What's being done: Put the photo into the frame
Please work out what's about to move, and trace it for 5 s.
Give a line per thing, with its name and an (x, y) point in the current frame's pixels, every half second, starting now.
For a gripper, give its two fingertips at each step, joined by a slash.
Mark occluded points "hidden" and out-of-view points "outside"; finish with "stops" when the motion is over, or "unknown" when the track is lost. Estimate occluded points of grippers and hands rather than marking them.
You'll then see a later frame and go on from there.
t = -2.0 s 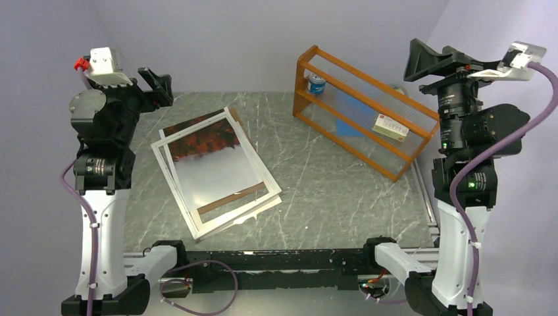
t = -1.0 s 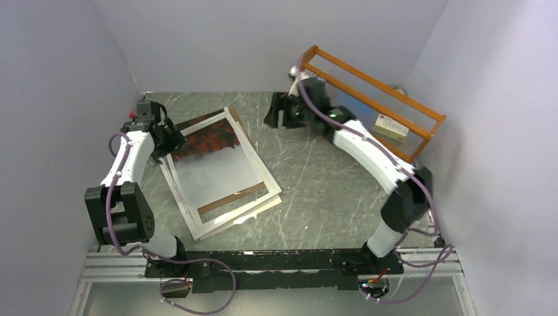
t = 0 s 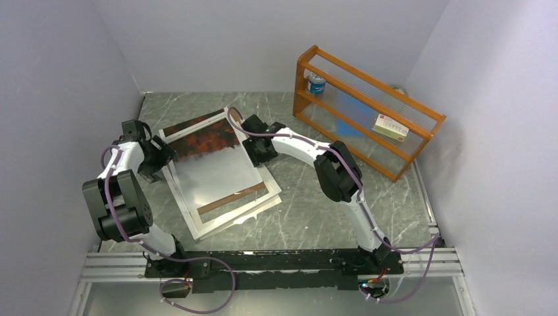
white picture frame: (214, 170) (215, 171) (247, 172) (263, 171) stops
robot's left gripper: (161, 178)/(177, 161) (165, 175)/(180, 157) (170, 169)/(185, 152) (170, 176)/(184, 159) (175, 199)/(189, 179) (182, 215)/(195, 194) (187, 221)/(199, 200) (190, 212)/(200, 193) (187, 203)/(196, 182) (193, 198)/(199, 179) (195, 194)/(199, 184)
robot's right gripper: (257, 166)/(267, 161) (261, 165)/(265, 163) (292, 165)/(296, 164) (307, 171)/(319, 167) (268, 157)/(285, 155) (249, 180)/(264, 179) (250, 184)/(266, 183) stops

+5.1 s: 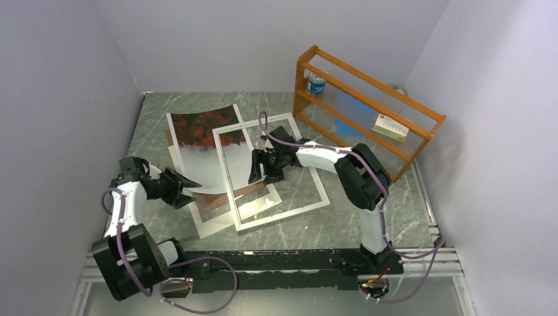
red and grey photo: (211, 149) (211, 149) (201, 150) (186, 157) (186, 159) (186, 162) stops
clear plastic sheet: (221, 171) (221, 170) (206, 167) (184, 164) (167, 152) (164, 145) (167, 140) (179, 133) (192, 120) (202, 103) (211, 92)
robot's left gripper: (196, 198)/(200, 185) (201, 198)/(201, 198) (180, 185)/(180, 185) (148, 178)/(148, 178) (113, 143)/(113, 143) (93, 109)/(93, 109) (125, 97)/(125, 97) (158, 91)/(158, 91) (174, 92)/(174, 92) (178, 73)/(178, 73) (175, 59)/(175, 59)
robot's right gripper: (250, 182)/(264, 183) (251, 182)/(264, 183) (258, 176)/(275, 177) (262, 170)/(279, 170) (272, 161)/(290, 160) (309, 147)/(329, 147) (308, 159)/(328, 158) (307, 173)/(322, 173) (297, 175)/(318, 177) (269, 117)/(286, 125) (269, 85)/(270, 101)

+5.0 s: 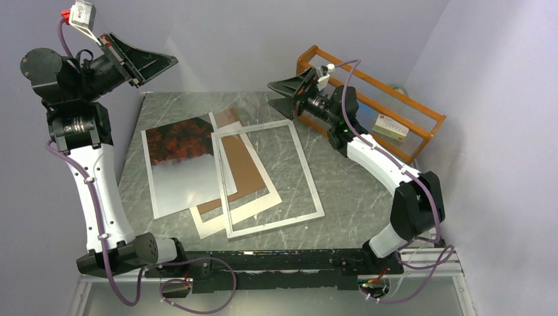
clear plastic sheet: (212, 91) (212, 90) (212, 90) (215, 92) (219, 89) (218, 93) (218, 123) (225, 159) (237, 166) (247, 170) (250, 170)
robot's left gripper: (175, 58)/(175, 58) (173, 54)/(173, 54) (174, 57)/(174, 57) (174, 62)/(174, 62) (173, 59)/(173, 59) (175, 64)/(175, 62) (158, 132)/(172, 111) (155, 154)/(172, 136) (193, 173)/(206, 157) (206, 179)/(220, 165) (209, 177)/(222, 164)
robot's right gripper: (269, 84)/(269, 100) (263, 90)/(263, 112) (255, 99)/(253, 124) (251, 104)/(249, 130) (259, 93)/(253, 109) (259, 94)/(259, 95) (264, 112)/(264, 112) (268, 148)/(268, 148) (281, 154)/(281, 154) (290, 152)/(290, 152) (292, 153)/(292, 153)

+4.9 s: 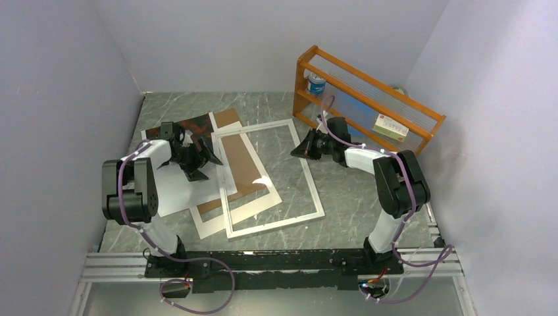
white picture frame: (264, 177) (264, 177) (264, 177) (263, 177) (263, 177) (263, 177) (262, 177) (257, 176) stops
clear plastic sheet: (249, 170) (250, 171) (249, 172) (248, 171) (246, 172) (237, 162) (238, 167) (242, 171) stops
robot's left gripper: (208, 177)/(222, 164) (211, 176)/(224, 164) (212, 175)/(224, 162) (206, 176)/(219, 161) (198, 179)/(213, 163) (184, 185)/(198, 166) (188, 186)/(202, 166) (200, 186)/(212, 168) (194, 179)/(206, 162) stops
robot's right gripper: (292, 153)/(292, 153) (290, 153)/(292, 155) (289, 163)/(289, 163) (287, 153)/(287, 153) (286, 159)/(286, 159) (271, 141)/(271, 141) (278, 159)/(278, 159) (286, 168)/(286, 168) (278, 163)/(278, 163) stops

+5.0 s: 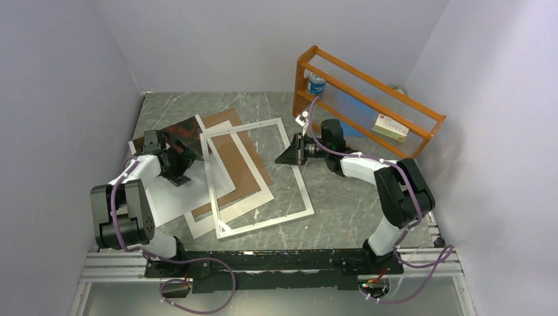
robot's right gripper: (275, 161)/(275, 161) (276, 164)/(276, 164) (277, 166)/(278, 166) (279, 167)/(279, 167) (279, 169)/(279, 169) (277, 167)/(277, 167) (276, 168)/(276, 168) (273, 166)/(278, 167) (271, 166)/(287, 169) (283, 165)/(299, 166) (287, 170)/(298, 169)

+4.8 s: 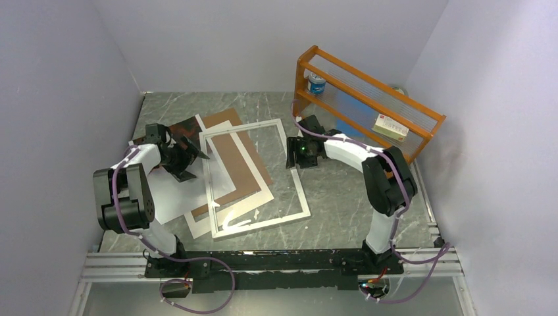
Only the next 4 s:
white picture frame: (251, 176) (253, 177) (260, 178) stops
clear plastic sheet: (251, 176) (253, 177) (260, 178) stops
robot's left gripper: (196, 175)/(208, 158) (204, 181)/(215, 164) (215, 180)/(227, 164) (192, 175)/(210, 161) (148, 174)/(164, 157) (164, 173)/(176, 156) (182, 213)/(195, 193) (188, 209)/(195, 198) (190, 213)/(198, 201)
robot's right gripper: (287, 167)/(300, 167) (290, 172)/(296, 172) (293, 176)/(308, 176) (299, 166)/(317, 167) (293, 155)/(310, 157) (273, 159)/(285, 160) (230, 178)/(241, 175) (212, 205)/(219, 203) (208, 208)/(217, 205)

